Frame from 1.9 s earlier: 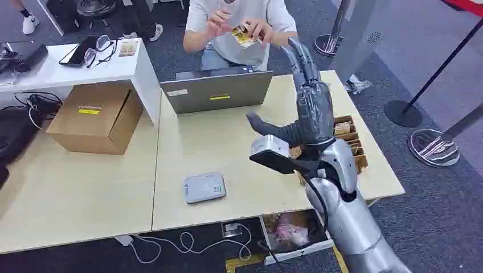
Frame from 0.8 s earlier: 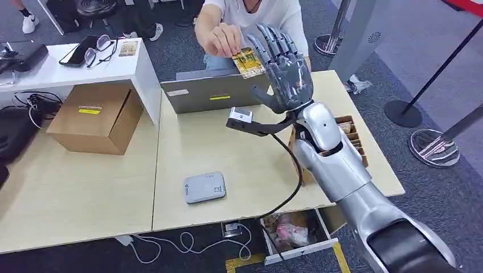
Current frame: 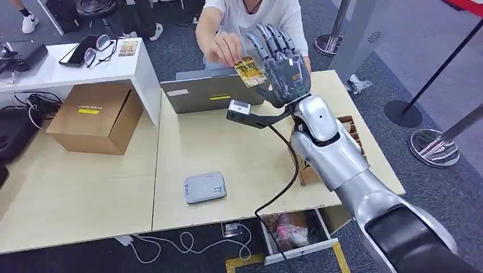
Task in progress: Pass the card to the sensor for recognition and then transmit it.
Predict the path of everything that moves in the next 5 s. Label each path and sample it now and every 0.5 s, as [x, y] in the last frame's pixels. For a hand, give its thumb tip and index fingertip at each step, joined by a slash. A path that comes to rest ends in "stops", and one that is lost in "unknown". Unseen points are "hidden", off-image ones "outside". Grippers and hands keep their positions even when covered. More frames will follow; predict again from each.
yellow printed card: [250, 72] [251, 69] [259, 71] [260, 71] [260, 71] [257, 79] [251, 99] [246, 120] [242, 135] [240, 143] [232, 152]
robot hand: [255, 86]/[248, 33] [257, 83]/[254, 32] [261, 84]/[254, 34] [258, 76]/[254, 52] [255, 70]/[253, 63] [253, 79]/[250, 70] [248, 101]/[249, 89] [244, 123]/[248, 108] [241, 139]/[246, 122] [241, 147]/[246, 130] [234, 155]/[238, 137]
human hand on the left: [235, 60]/[240, 61] [237, 58]/[242, 58] [245, 60]/[250, 61] [245, 62]/[249, 63] [232, 49]/[235, 47] [213, 33]/[214, 28] [216, 46]/[216, 45] [219, 58]/[217, 63] [223, 64]/[221, 72] [231, 63]/[229, 71] [237, 63]/[235, 69]

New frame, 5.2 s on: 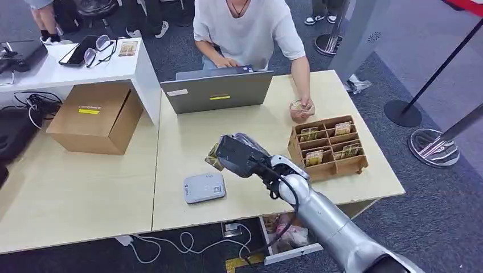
yellow printed card: [219, 156] [196, 172] [188, 183] [185, 189] [195, 176] [200, 174] [204, 175] [208, 176] [206, 178] [208, 178] [212, 176]
robot hand: [221, 159]/[225, 140] [199, 173]/[201, 151] [191, 183]/[193, 160] [188, 191]/[184, 167] [196, 181]/[193, 164] [201, 179]/[199, 164] [205, 180]/[204, 165] [209, 181]/[209, 166] [207, 182]/[206, 168] [208, 182]/[208, 169] [213, 181]/[213, 167]
human hand on the left: [236, 63]/[234, 69] [228, 44]/[227, 46] [215, 11]/[216, 8] [209, 5]/[212, 1] [212, 31]/[212, 34] [215, 44]/[214, 50] [219, 53]/[216, 59] [223, 62]/[218, 69] stops
human hand on the right: [303, 106]/[292, 112] [303, 106]/[292, 112] [303, 106]/[292, 112] [303, 106]/[292, 112] [303, 106]/[292, 112] [300, 106]/[289, 108] [297, 106]/[285, 103] [293, 106]/[281, 98] [288, 106]/[277, 102] [284, 105]/[275, 108] [283, 104]/[276, 109]

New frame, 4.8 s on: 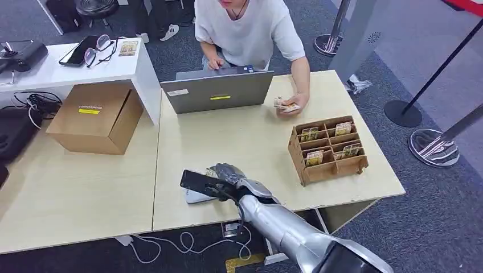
yellow printed card: [210, 177] [216, 175] [218, 173] [213, 169] [205, 163] [198, 156] hidden hidden hidden hidden hidden
robot hand: [211, 182]/[211, 168] [216, 179]/[217, 165] [219, 178]/[219, 164] [215, 174]/[213, 159] [207, 169]/[204, 152] [200, 163]/[195, 144] [217, 119]/[213, 103] [234, 74]/[230, 62] [233, 66]/[228, 52] [227, 66]/[222, 50] [222, 66]/[215, 48]
human hand on the right: [282, 104]/[277, 109] [284, 105]/[275, 108] [285, 106]/[274, 106] [286, 106]/[275, 104] [289, 106]/[277, 102] [291, 106]/[278, 100] [280, 63]/[263, 67] [270, 21]/[249, 34] [263, 23]/[245, 35] [256, 37]/[243, 45] [250, 50]/[241, 54]

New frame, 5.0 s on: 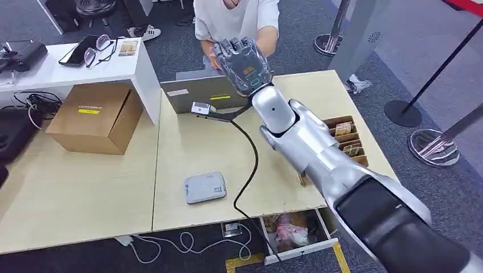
yellow printed card: hidden hidden [291, 72] [294, 79] hidden hidden [292, 100] stops
robot hand: [222, 66]/[215, 48] [215, 72]/[216, 35] [208, 77]/[217, 23] [216, 85]/[231, 27] [243, 112]/[259, 59] [267, 127]/[284, 81] [285, 135]/[303, 94] [291, 145]/[307, 105] [301, 151]/[313, 110] [315, 155]/[320, 113] [321, 158]/[319, 115]
human hand on the right: [250, 50]/[241, 54] [269, 59]/[259, 63] [289, 67]/[277, 71] [298, 80]/[287, 84] [295, 92]/[283, 97] [294, 100]/[283, 98] [294, 100]/[284, 94] stops

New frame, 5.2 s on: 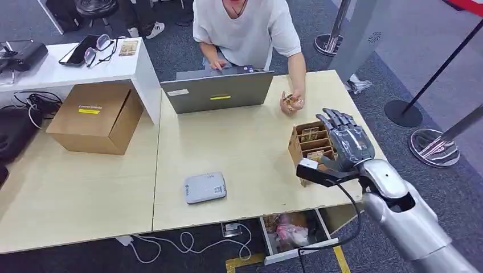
yellow printed card: [292, 100] [293, 100] [301, 105] [317, 113] [318, 115] [306, 105] [302, 105] stops
robot hand: [322, 158]/[317, 115] [326, 160]/[314, 119] [331, 160]/[317, 121] [326, 160]/[309, 124] [328, 159]/[312, 128] [334, 157]/[318, 124] [331, 158]/[313, 125] [327, 159]/[311, 128] [324, 162]/[309, 134] [323, 162]/[309, 136] [322, 161]/[310, 139]
human hand on the right: [294, 100]/[284, 94] [295, 100]/[285, 94] [304, 103]/[291, 99] [323, 114]/[310, 114] [325, 116]/[311, 116] [310, 108]/[299, 103] [304, 108]/[294, 102] stops

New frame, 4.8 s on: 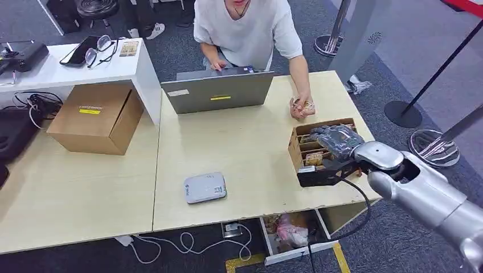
robot hand: [322, 161]/[309, 136] [321, 161]/[311, 143] [323, 166]/[309, 141] [320, 166]/[304, 140] [317, 166]/[299, 140] [319, 168]/[300, 141] [323, 172]/[305, 144] [325, 174]/[307, 146] [316, 171]/[298, 145] [315, 168]/[297, 144] [325, 166]/[308, 142]

